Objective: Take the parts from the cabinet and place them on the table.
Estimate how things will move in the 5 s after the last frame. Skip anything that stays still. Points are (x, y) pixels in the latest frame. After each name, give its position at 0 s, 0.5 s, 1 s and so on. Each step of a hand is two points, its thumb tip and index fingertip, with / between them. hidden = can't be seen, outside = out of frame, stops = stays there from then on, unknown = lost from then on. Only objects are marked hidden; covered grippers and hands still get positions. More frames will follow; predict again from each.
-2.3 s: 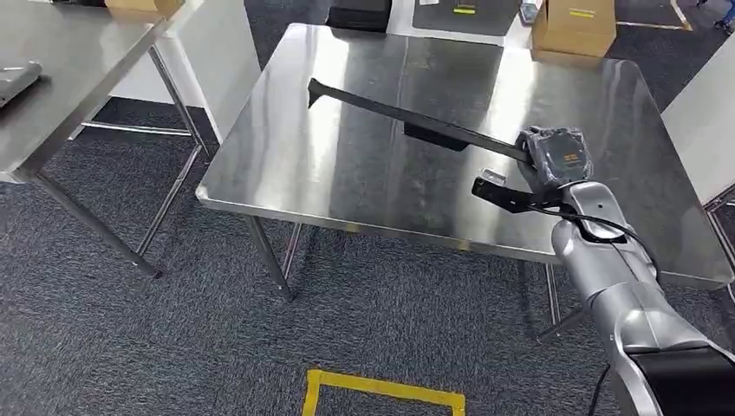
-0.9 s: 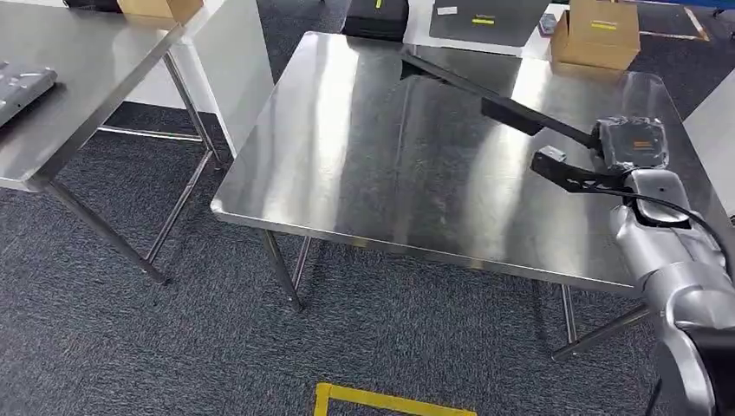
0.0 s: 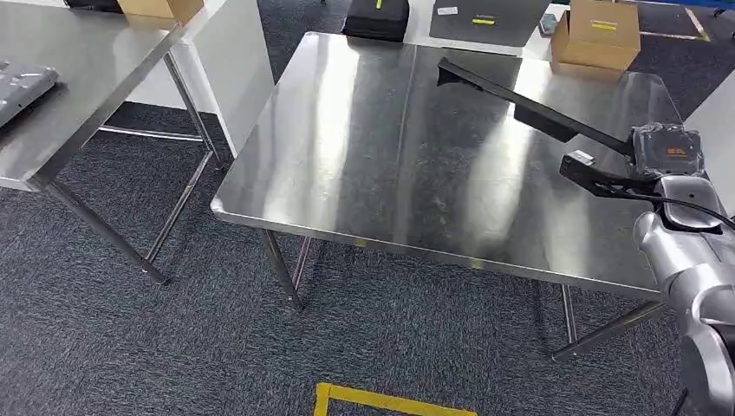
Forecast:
black slotted plastic panel: (540, 111) (541, 158) (535, 191) (538, 192) stops
right robot hand: (629, 159)/(635, 133) (636, 159)/(645, 110) (643, 160)/(647, 116) outside outside outside (664, 391)/(675, 367) outside outside outside outside
human hand on the right: outside outside outside outside outside outside outside outside outside (357, 31)/(370, 35) (418, 78)/(436, 82)

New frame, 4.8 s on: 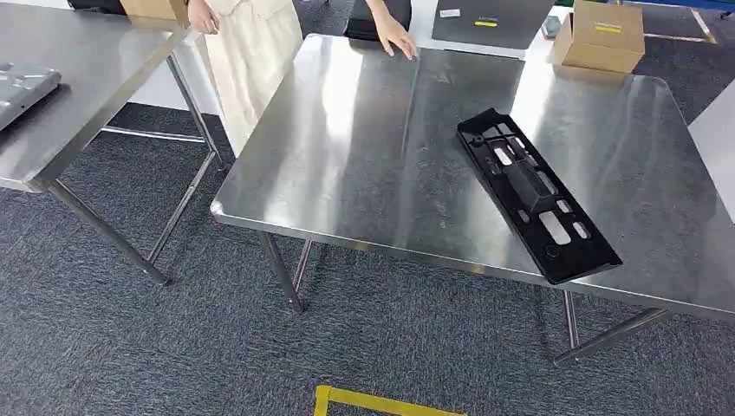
black slotted plastic panel: (540, 195) (540, 195) (466, 117) (297, 44) hidden hidden hidden hidden hidden hidden hidden
human hand on the left: (218, 24)/(215, 33) (218, 31)/(214, 40) (221, 37)/(217, 46) (180, 27)/(171, 39) outside outside outside outside outside outside outside
human hand on the right: (392, 54)/(411, 59) (458, 114)/(473, 117) (403, 37)/(415, 36) outside outside outside outside outside outside outside outside

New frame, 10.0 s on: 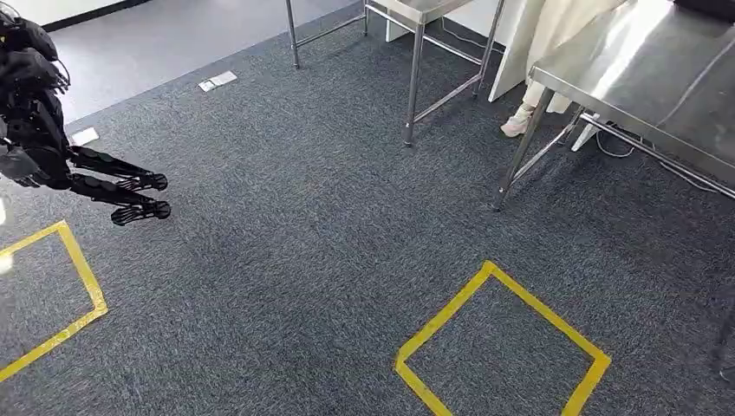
black slotted plastic panel: hidden hidden hidden hidden hidden hidden hidden hidden (14, 201) (42, 186) (83, 165)

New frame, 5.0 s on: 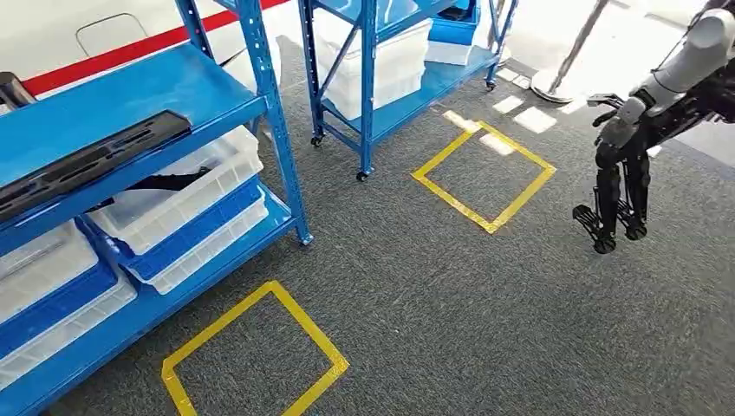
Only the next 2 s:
black slotted plastic panel: (83, 165) (117, 151) (192, 125) (224, 118) (285, 107)

